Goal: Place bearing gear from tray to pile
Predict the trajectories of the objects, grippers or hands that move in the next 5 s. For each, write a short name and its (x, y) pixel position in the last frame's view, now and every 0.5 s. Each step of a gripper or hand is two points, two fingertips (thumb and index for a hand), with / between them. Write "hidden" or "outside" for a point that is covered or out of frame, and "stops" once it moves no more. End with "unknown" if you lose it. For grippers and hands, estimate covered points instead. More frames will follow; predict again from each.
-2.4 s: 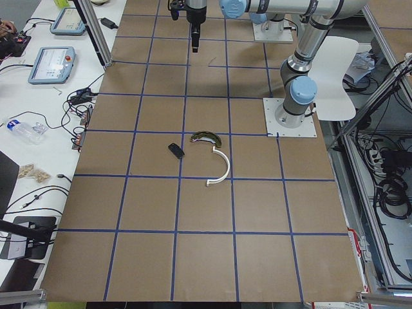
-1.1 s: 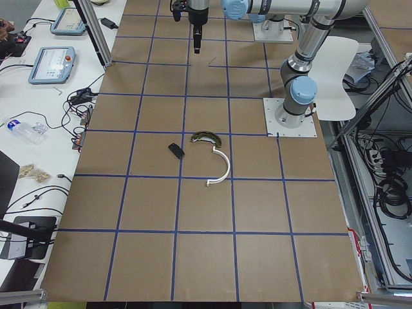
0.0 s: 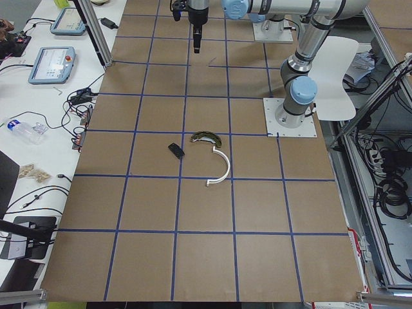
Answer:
robot's left gripper: (197, 53)/(198, 40) (197, 53)/(198, 40) (197, 53)/(198, 40) (197, 53)/(198, 40) (197, 53)/(198, 40) (197, 53)/(198, 40) (197, 53)/(198, 40) (197, 53)/(198, 40) (194, 54)/(194, 40) (185, 51)/(186, 38) (181, 61)/(182, 50)
robot's right gripper: outside outside outside outside (183, 10)/(183, 9) (181, 47)/(182, 45) (187, 65)/(188, 63) (178, 52)/(183, 44) (175, 18)/(179, 9) outside outside

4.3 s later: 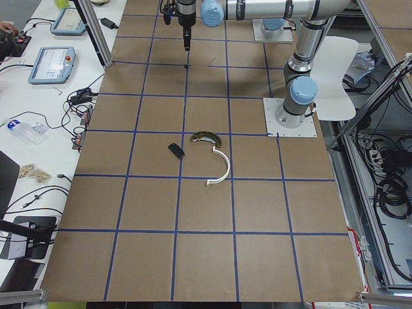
small black bearing gear: (186, 66) (186, 66) (186, 66) (186, 66) (185, 69) (182, 79) (180, 89) (178, 108) (179, 146) (177, 149) (175, 149)
small black bearing gear: hidden hidden hidden hidden hidden hidden hidden hidden (196, 19) (195, 33) (193, 49)
robot's left gripper: (187, 51)/(188, 37) (182, 57)/(183, 44) (183, 67)/(184, 57) (185, 71)/(186, 62) (186, 69)/(186, 65) (184, 69)/(185, 67) (179, 78)/(179, 75) (179, 107)/(179, 104) (181, 147)/(182, 143) (181, 161)/(182, 157) (176, 150)/(177, 147)
robot's right gripper: outside outside outside outside outside outside outside outside (197, 17)/(198, 15) (197, 47)/(198, 45) (194, 58)/(195, 56)

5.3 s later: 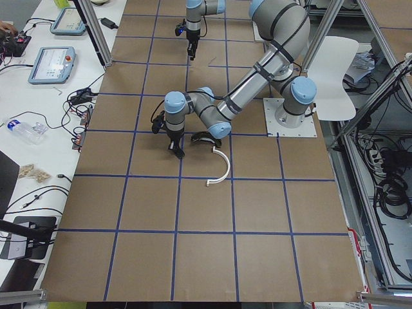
small black bearing gear: (192, 59) (192, 66) hidden hidden (192, 67) (192, 67) (192, 67) (190, 69) (186, 74) (182, 79) (178, 90)
robot's left gripper: (175, 151)/(176, 147) (172, 153)/(177, 143) (173, 140)/(178, 125) (174, 105)/(177, 92) (184, 78)/(185, 67) (191, 72)/(190, 61) (192, 72)/(191, 63) (192, 72)/(191, 65) (190, 70)/(190, 67) (187, 72)/(187, 69) (177, 91)/(177, 88)
robot's right gripper: (193, 61)/(194, 58) (183, 54)/(187, 48) (168, 9)/outside outside outside outside outside outside outside outside outside

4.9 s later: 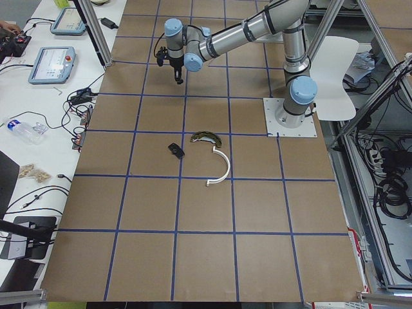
small black bearing gear: (179, 82) (174, 113) (172, 129) (171, 134) (170, 140) stops
human hand: (14, 31)/(21, 32) (14, 31)/(21, 32) (14, 26)/(21, 28) (13, 18)/(22, 22) (12, 10)/(23, 15) (12, 8)/(25, 13) stops
robot's left gripper: (179, 85)/(180, 82) (173, 115)/(174, 111) (170, 137)/(171, 133) (168, 140)/(170, 136) (169, 142)/(170, 138) (169, 145)/(172, 136) (165, 128)/(171, 114) (168, 85)/(172, 73) (182, 47)/(185, 36) (186, 46)/(188, 34) (189, 53)/(189, 40)

